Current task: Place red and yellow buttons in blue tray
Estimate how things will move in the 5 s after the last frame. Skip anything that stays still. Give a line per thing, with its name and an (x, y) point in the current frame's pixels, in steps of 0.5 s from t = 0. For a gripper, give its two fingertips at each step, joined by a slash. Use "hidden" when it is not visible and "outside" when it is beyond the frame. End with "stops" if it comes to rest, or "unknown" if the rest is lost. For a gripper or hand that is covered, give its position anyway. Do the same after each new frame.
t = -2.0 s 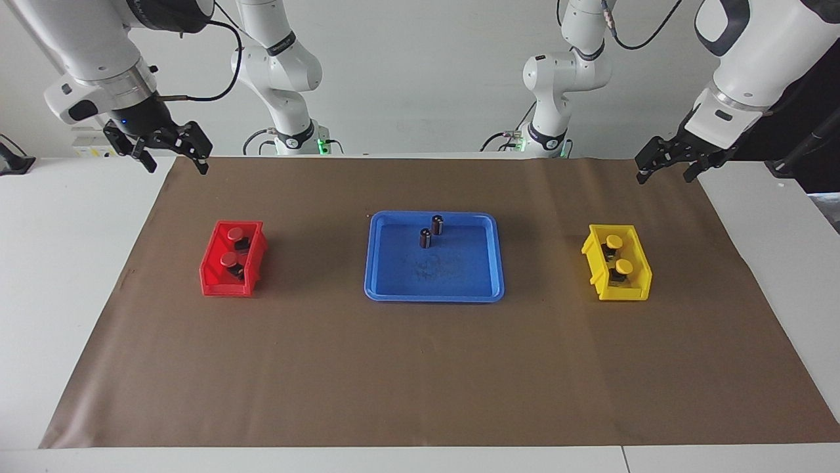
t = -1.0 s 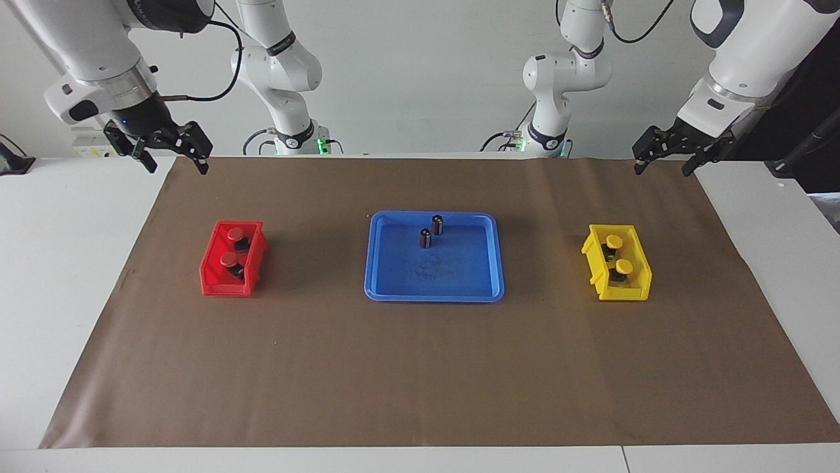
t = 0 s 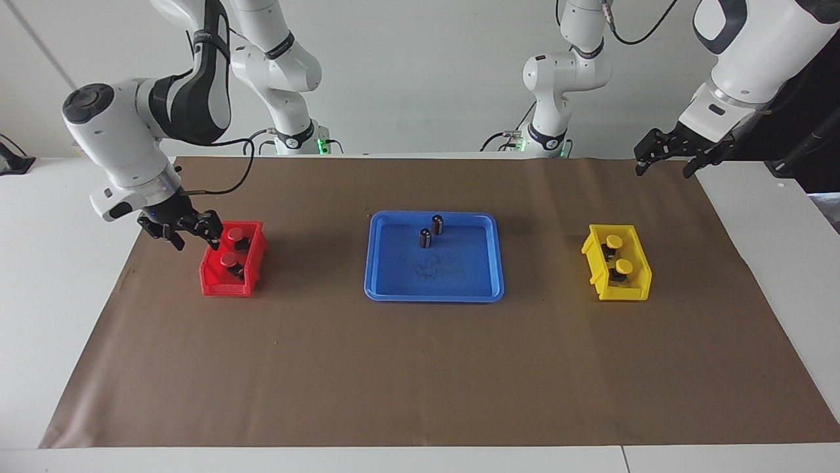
red push button: (232, 264) (232, 264) (232, 264) (232, 264) (232, 264) (230, 263) (225, 254) (253, 242) (380, 259) (425, 267) (425, 268)
yellow push button: (621, 271) (621, 271) (621, 271) (621, 271) (621, 271) (621, 271) (621, 271) (621, 271) (621, 271) (622, 270) (603, 265)
robot's left gripper: (642, 172)/(686, 174) (637, 175)/(680, 177) (634, 175)/(677, 176) (633, 176)/(676, 178) (633, 176)/(676, 178) (632, 178)/(675, 180) (634, 214)/(673, 214) (625, 262)/(654, 262) (618, 266)/(647, 266) (614, 269)/(634, 269) (628, 255)/(645, 255)
robot's right gripper: (183, 248)/(216, 248) (209, 268)/(238, 268) (214, 265)/(241, 264) (216, 262)/(239, 261) (218, 261)/(240, 260) (217, 260)/(233, 259) (208, 249)/(226, 247) (226, 237)/(246, 236) (384, 253)/(402, 254) (418, 261)/(434, 263) (396, 258)/(433, 265)

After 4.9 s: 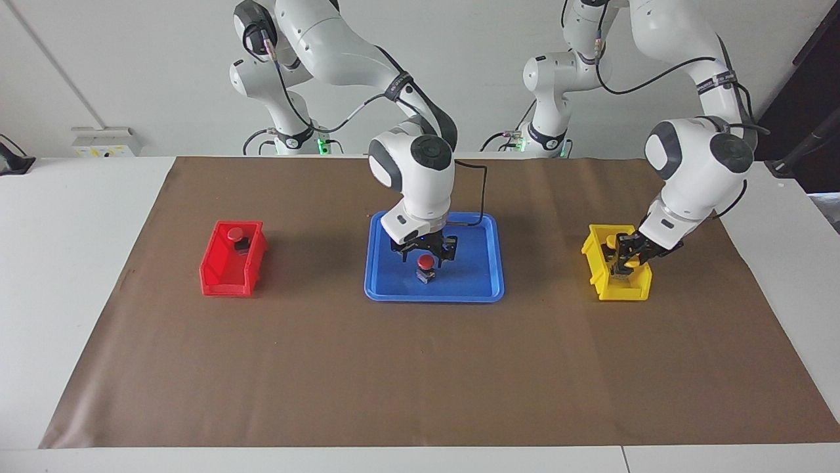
red push button: (239, 239) (239, 239) (239, 239) (239, 239) (239, 239) (239, 239) (237, 236) (250, 235) (319, 247) (386, 261) (385, 263)
yellow push button: (625, 265) (538, 262) (481, 261) (472, 263) (463, 264) stops
yellow push button: (612, 247) (612, 247) (612, 247) (612, 247) (612, 247) (612, 247) (612, 247) (612, 247) (612, 247) (619, 241) (588, 234)
robot's left gripper: (622, 264)/(638, 264) (547, 262)/(563, 259) (463, 255)/(478, 252) (451, 265)/(469, 261) (475, 232)/(513, 226) (615, 206)/(657, 206) (629, 217)/(669, 217) (615, 239)/(647, 238) (603, 240)/(629, 240) (609, 244)/(623, 243) (585, 225)/(602, 223)
robot's right gripper: (408, 261)/(437, 266) (282, 246)/(325, 250) (217, 236)/(252, 235) (222, 238)/(248, 237) (220, 240)/(245, 239) (224, 237)/(247, 237) (230, 238)/(245, 238) (210, 222)/(228, 221) (325, 243)/(343, 245) (378, 258)/(394, 259) (376, 258)/(391, 259)

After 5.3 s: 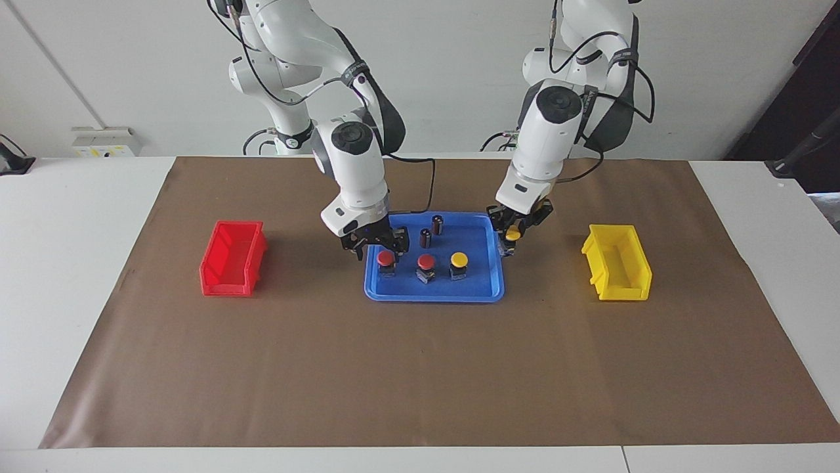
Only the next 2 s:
yellow push button: (509, 242) (487, 260) (482, 264) stops
robot's left gripper: (503, 237)/(519, 235) (479, 259)/(494, 257) (475, 257)/(500, 254) (529, 227)/(570, 226) (626, 191)/(669, 190)
robot's right gripper: (363, 259)/(396, 261) (256, 238)/(300, 242) (187, 173)/(235, 178) (159, 170)/(205, 176) (162, 170)/(209, 176)

